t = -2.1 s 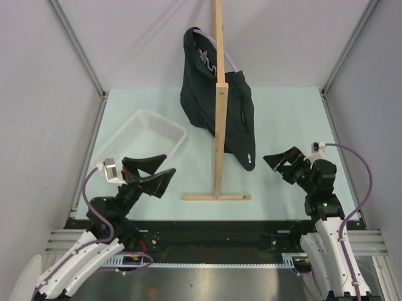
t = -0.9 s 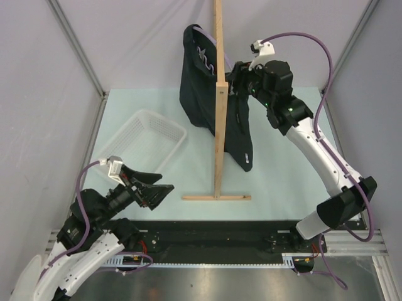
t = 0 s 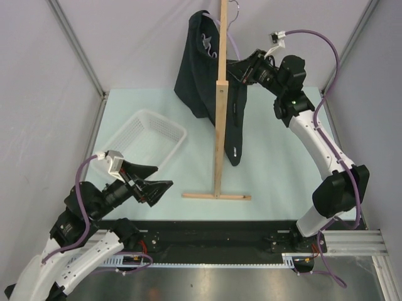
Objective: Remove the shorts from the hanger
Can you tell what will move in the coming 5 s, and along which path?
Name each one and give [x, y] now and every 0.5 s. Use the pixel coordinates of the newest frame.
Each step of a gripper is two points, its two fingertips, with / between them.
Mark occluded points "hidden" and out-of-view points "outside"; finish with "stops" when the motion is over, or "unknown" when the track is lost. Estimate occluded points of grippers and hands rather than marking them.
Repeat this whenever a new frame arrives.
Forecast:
black shorts: [212, 84] [224, 95] [234, 122] [229, 143] [227, 148] [224, 149] [223, 150] [222, 149] [222, 146] [227, 145] [235, 150]
purple hanger: [222, 41] [229, 48] [240, 83] [216, 123] [211, 128] [211, 127] [210, 126] [209, 124] [207, 117] [208, 112] [212, 112]
robot's left gripper: [158, 167]/[172, 180] [156, 163]/[171, 174] [172, 154]/[187, 162] [193, 133]/[202, 132] [196, 115]/[208, 118] [206, 109]/[216, 113] [218, 110]/[218, 110] [210, 105]/[210, 105] [203, 91]/[203, 91] [202, 89]/[202, 89] [195, 83]/[195, 83]
robot's right gripper: [227, 65]/[228, 65] [231, 64]/[232, 65] [245, 102]/[246, 102] [223, 143]/[225, 142] [217, 148]/[218, 147] [217, 147]/[218, 146] [218, 146]/[219, 146] [226, 146]/[240, 145] [251, 159]/[262, 157] [256, 154]/[256, 154] [288, 161]/[288, 161]

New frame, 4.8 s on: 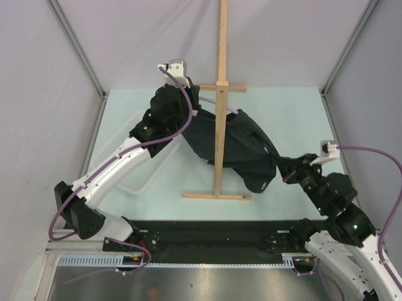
black shorts: [231, 145] [239, 157] [244, 164] [241, 162] [235, 157] [242, 159] [239, 168] stops
purple hanger: [210, 111] [214, 114] [210, 101] [216, 104] [226, 112] [244, 122] [239, 120] [232, 121] [230, 123] [240, 110] [240, 71]
robot's left gripper: [196, 86]/[196, 86] [194, 89]/[194, 89] [182, 84]/[182, 84] [186, 84]/[186, 84] [204, 87]/[204, 87] [238, 91]/[238, 91] [229, 90]/[229, 90] [225, 92]/[225, 92] [224, 96]/[224, 96] [189, 98]/[205, 97] [182, 125]/[197, 126]
robot's right gripper: [276, 156]/[276, 156] [291, 167]/[291, 167] [302, 171]/[302, 171] [266, 153]/[266, 153] [260, 132]/[260, 132] [285, 136]/[288, 138] [279, 136]/[296, 142] [268, 135]/[283, 134] [248, 142]/[249, 142] [259, 129]/[260, 129] [259, 88]/[260, 89]

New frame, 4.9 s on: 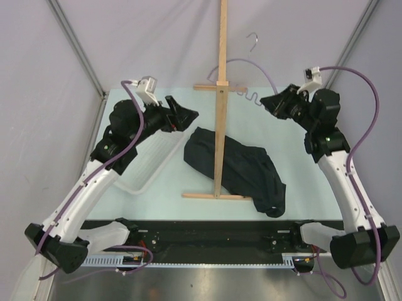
purple hanger: [242, 79] [232, 51] [223, 39] [221, 41] [225, 41] [223, 40] [225, 36] [217, 36] [226, 44] [217, 50] [231, 42]
robot's left gripper: [181, 112]/[197, 113] [184, 145]/[198, 148] [187, 143]/[200, 147] [189, 144]/[202, 148] [189, 143]/[202, 148] [189, 143]/[202, 148] [188, 143]/[202, 148] [188, 143]/[201, 148] [187, 143]/[201, 148] [191, 149]/[204, 154] [195, 159]/[208, 164]
robot's right gripper: [262, 99]/[263, 99] [256, 72]/[257, 72] [252, 61]/[252, 61] [246, 64]/[247, 64] [250, 60]/[251, 61] [246, 60]/[247, 60] [250, 58]/[251, 58] [244, 57]/[245, 57] [243, 58]/[245, 59] [254, 75]/[267, 82] [252, 149]/[269, 157]

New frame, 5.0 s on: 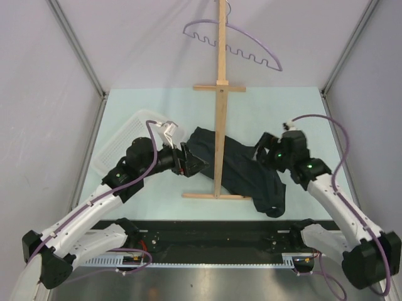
black shorts: [239, 169] [239, 169] [238, 166] [231, 154] [217, 143] [211, 145] [164, 128] [154, 129] [151, 146] [149, 153] [147, 152]
purple hanger: [232, 41] [211, 45] [214, 47] [209, 46] [217, 49] [216, 50] [212, 43] [219, 45] [216, 42] [224, 42] [224, 45]
robot's left gripper: [195, 159]/[208, 164] [190, 166]/[204, 169] [190, 166]/[204, 169] [201, 141]/[215, 145] [212, 131]/[225, 133] [212, 129]/[212, 129] [159, 101]/[159, 101] [141, 94]/[141, 94] [145, 131]/[145, 131] [151, 137]/[152, 137] [140, 140]/[158, 134]
robot's right gripper: [248, 154]/[266, 161] [237, 171]/[258, 174] [244, 162]/[244, 162] [232, 120]/[232, 120] [214, 113]/[214, 113] [213, 115]/[215, 118] [243, 115]/[254, 124] [247, 135]/[262, 143] [248, 143]/[263, 150] [248, 149]/[263, 156] [243, 159]/[259, 165]

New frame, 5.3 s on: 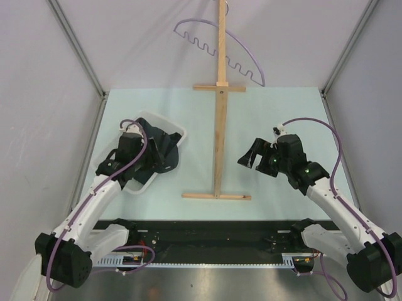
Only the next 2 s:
robot's left gripper: [147, 163]/[162, 158] [141, 148]/[141, 148] [128, 145]/[130, 145] [144, 153]/[164, 148] [181, 180]/[195, 182]
robot's right gripper: [239, 161]/[256, 167] [242, 159]/[258, 166] [240, 160]/[257, 167] [240, 161]/[257, 168] [246, 179]/[260, 186]

